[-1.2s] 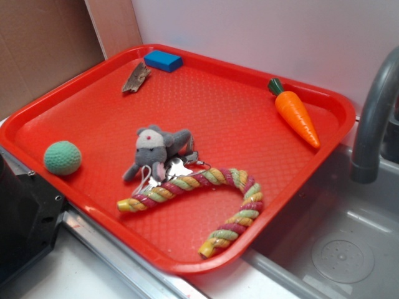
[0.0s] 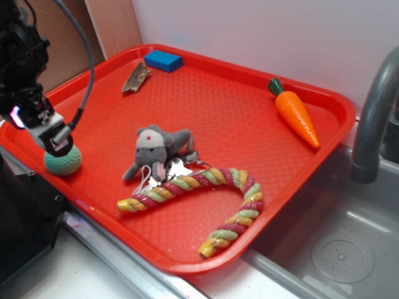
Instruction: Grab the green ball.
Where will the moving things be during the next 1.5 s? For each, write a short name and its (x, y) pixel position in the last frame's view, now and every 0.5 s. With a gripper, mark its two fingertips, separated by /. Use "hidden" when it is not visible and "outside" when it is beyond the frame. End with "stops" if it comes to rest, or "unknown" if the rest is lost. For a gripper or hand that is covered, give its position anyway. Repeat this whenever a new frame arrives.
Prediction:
green crocheted ball: (62, 158) (64, 158) (70, 154) (51, 116)
robot's right gripper: (32, 125)/(64, 143) (47, 141)/(76, 159) (77, 148)/(101, 162) (56, 93)/(70, 101)

